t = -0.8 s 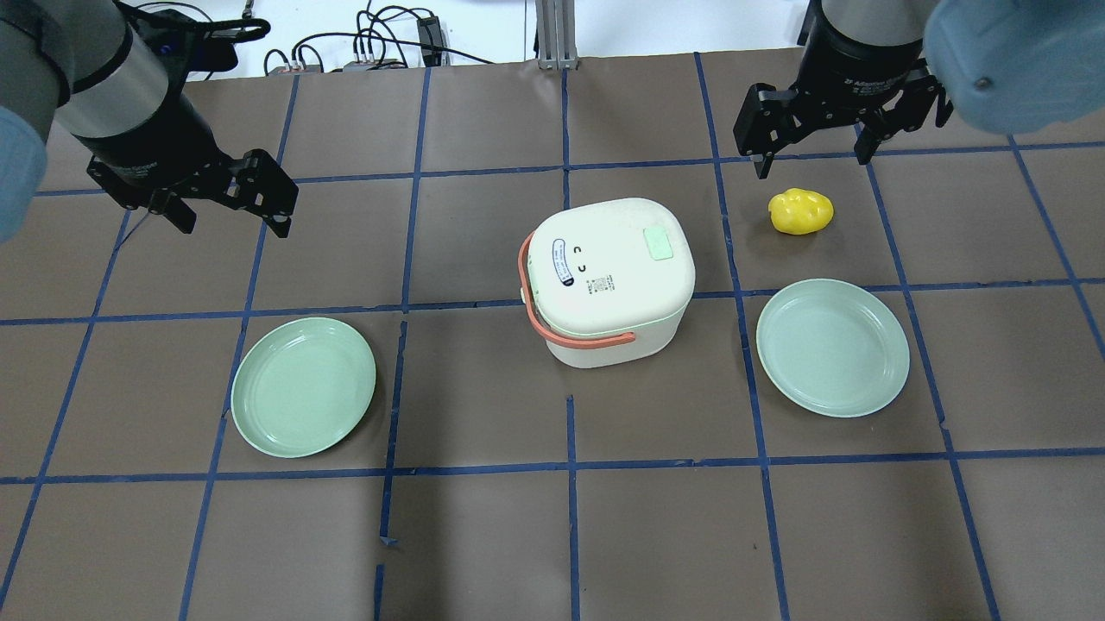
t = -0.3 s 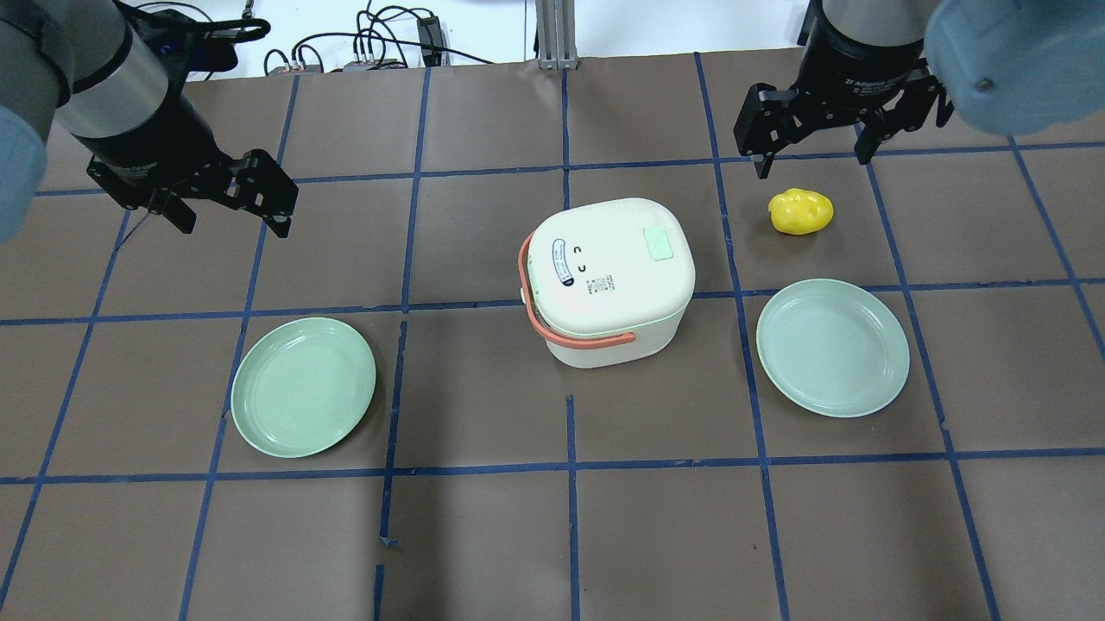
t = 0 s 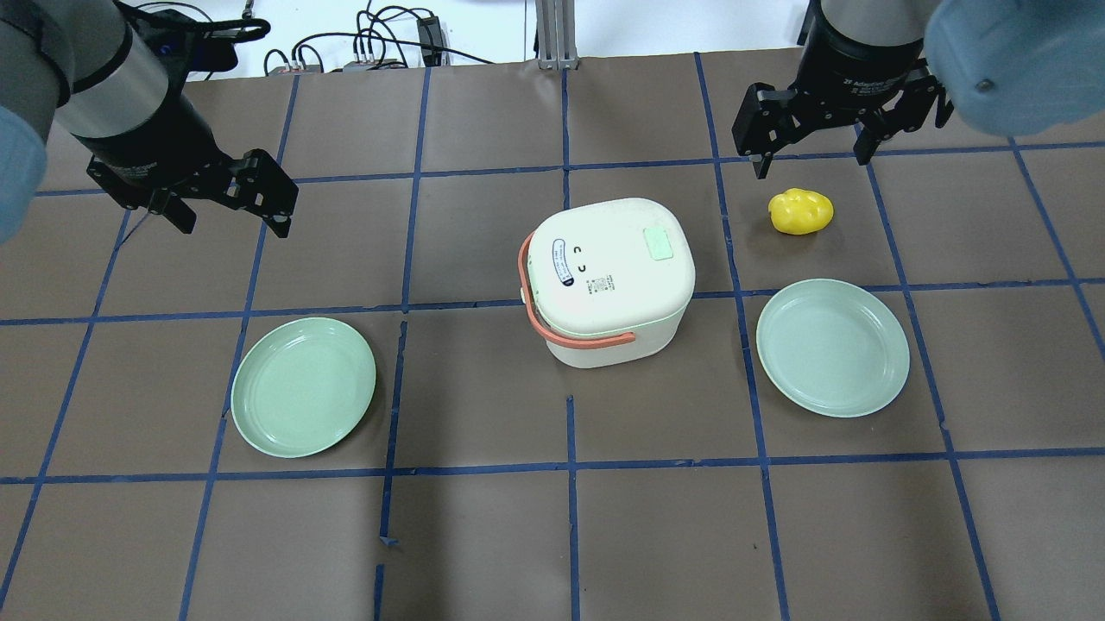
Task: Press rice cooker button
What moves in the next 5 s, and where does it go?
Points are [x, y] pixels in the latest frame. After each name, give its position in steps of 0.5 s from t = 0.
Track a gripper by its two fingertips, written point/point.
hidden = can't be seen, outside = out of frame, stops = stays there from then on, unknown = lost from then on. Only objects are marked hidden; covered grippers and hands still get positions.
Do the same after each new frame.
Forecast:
robot's right gripper: [761, 170]/[854, 159] [706, 176]/[800, 177] [687, 178]/[778, 179] [679, 181]/[760, 182] [673, 202]/[714, 204] [676, 221]/[677, 221] [660, 230]/[661, 230] [657, 241]/[658, 241] [656, 241]/[657, 241] [663, 219]/[677, 219] [729, 154]/[819, 137]

